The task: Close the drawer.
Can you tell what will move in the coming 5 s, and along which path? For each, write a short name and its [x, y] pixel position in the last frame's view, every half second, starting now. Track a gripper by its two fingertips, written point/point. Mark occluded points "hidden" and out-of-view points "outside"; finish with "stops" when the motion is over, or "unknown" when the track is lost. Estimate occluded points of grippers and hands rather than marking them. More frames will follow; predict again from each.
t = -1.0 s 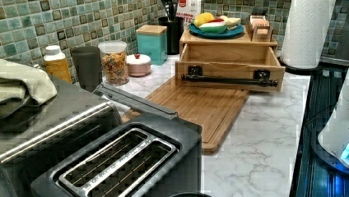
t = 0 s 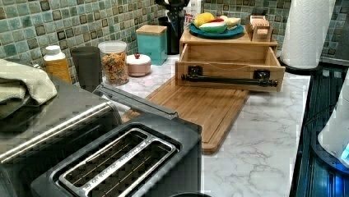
wooden drawer with black handle: [229, 67] [229, 67] [229, 67] [229, 67] [229, 67] [229, 66] [229, 64] [228, 61] [228, 56] stops
black robot gripper: [177, 38]/[179, 36] [185, 54]/[187, 52] [193, 69]/[194, 67] [204, 82]/[206, 80] [217, 92]/[217, 90] [223, 94]/[224, 92] [224, 91]/[225, 89] [225, 86]/[225, 84] [225, 71]/[226, 69] [225, 65]/[226, 63] [225, 65]/[226, 63]

